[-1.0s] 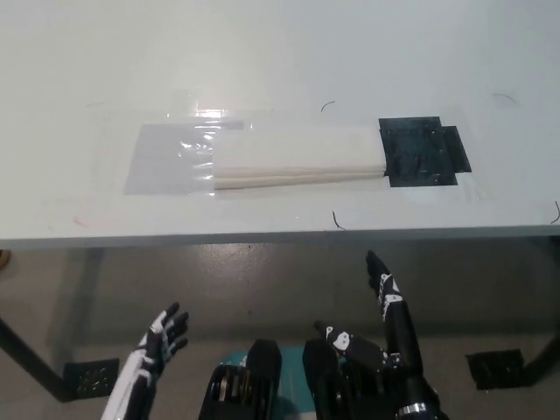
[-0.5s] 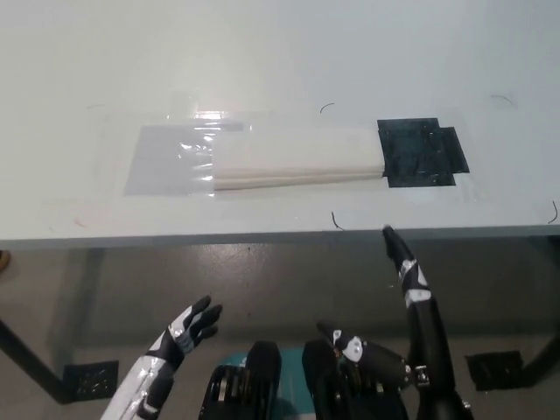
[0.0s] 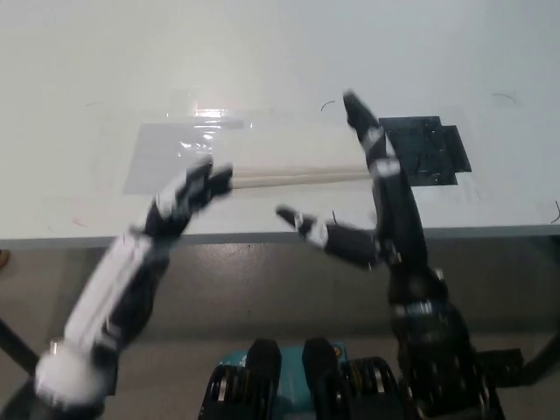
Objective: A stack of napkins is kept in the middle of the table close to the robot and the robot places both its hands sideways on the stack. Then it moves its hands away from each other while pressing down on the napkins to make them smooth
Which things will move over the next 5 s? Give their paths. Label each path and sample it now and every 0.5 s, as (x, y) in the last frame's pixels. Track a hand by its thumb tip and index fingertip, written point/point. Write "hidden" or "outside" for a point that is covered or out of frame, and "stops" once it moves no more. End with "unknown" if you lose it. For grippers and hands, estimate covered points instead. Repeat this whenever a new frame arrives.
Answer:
left robot hand: (163, 214)/(208, 162) (196, 63)/(227, 46) outside (241, 0)/(260, 0) (243, 4)/(260, 7) (240, 24)/(254, 42) (278, 38)/(288, 60) (273, 73)/(285, 93) (261, 86)/(277, 103) (229, 82)/(249, 99) (192, 79)/(215, 96)
right robot hand: (279, 211)/(349, 94) (331, 115)/(410, 27) (316, 35)/(373, 0) (272, 15)/(315, 0) (279, 52)/(308, 11) (291, 66)/(333, 44) (283, 81)/(325, 62) (284, 113)/(323, 94) (283, 122)/(322, 105) (310, 116)/(346, 105) (370, 108)/(406, 101)

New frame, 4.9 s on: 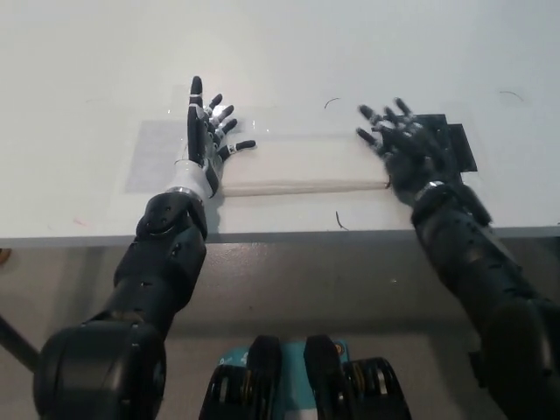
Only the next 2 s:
stack of white napkins: (302, 164) (281, 152) (265, 148) stops
left robot hand: (197, 79)/(220, 96) (171, 80)/(196, 96) (124, 45)/(153, 47) (115, 19)/(150, 0) (92, 135)/(131, 97)
right robot hand: (362, 108)/(398, 101) (403, 107)/(439, 102) (413, 101)/(449, 94) (436, 75)/(480, 52) (455, 149)/(507, 113)

